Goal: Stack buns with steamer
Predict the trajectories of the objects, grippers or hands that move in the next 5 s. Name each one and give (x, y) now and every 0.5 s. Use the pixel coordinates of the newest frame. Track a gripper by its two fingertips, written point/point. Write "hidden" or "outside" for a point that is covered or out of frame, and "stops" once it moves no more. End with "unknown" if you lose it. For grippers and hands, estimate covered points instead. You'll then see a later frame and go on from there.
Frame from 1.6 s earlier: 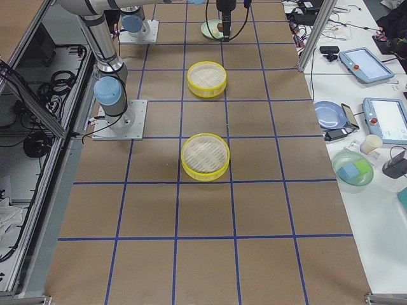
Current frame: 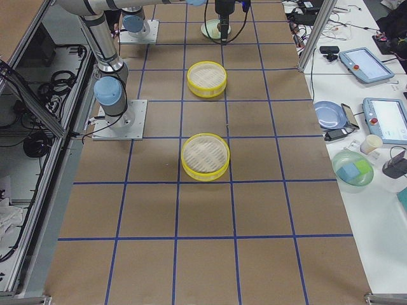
yellow steamer basket: (205, 157) (205, 157) (205, 157) (205, 157) (205, 157) (205, 157) (205, 157) (205, 158) (208, 147) (212, 131) (215, 115)
right gripper: (224, 45)/(224, 42) (225, 53)/(225, 49) (226, 60)/(226, 57) (225, 77)/(225, 73) (219, 134)/(220, 130) (216, 157)/(217, 153) (214, 168)/(215, 164) (213, 179)/(214, 175) (213, 172)/(214, 168) (215, 154)/(216, 151) (216, 135)/(217, 132)

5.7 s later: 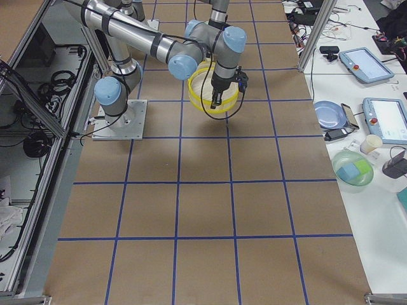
yellow steamer basket: (213, 91) (212, 85) (210, 79) (209, 75) (207, 71) stops
right gripper: (213, 109)/(214, 106) (211, 102)/(212, 100) (209, 96)/(210, 93) (208, 88)/(209, 86) (206, 83)/(207, 81) (204, 83)/(205, 81) (205, 83)/(206, 81) stops
left gripper: (211, 54)/(212, 51) (212, 51)/(214, 48) (214, 48)/(216, 45) (223, 31)/(223, 28) (228, 15)/(229, 12) (224, 14)/(226, 11) (224, 20)/(225, 16) (223, 25)/(225, 22) stops

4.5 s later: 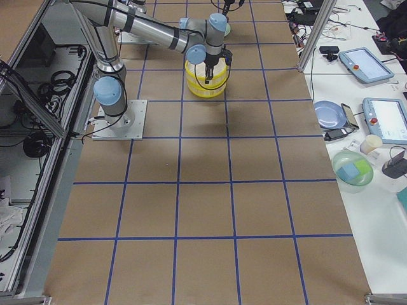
brown bun: hidden hidden hidden hidden hidden (202, 52) (195, 62) stops
right gripper: (207, 84)/(208, 82) (208, 85)/(209, 82) (208, 86)/(209, 83) (214, 73)/(215, 70) (222, 56)/(222, 53) (224, 45)/(224, 41) (221, 39)/(221, 36) stops
left gripper: (222, 23)/(223, 20) (222, 25)/(223, 21) (221, 26)/(223, 23) (216, 34)/(217, 31) (209, 44)/(210, 40) (204, 50)/(204, 46) (203, 53)/(199, 47) outside outside outside outside

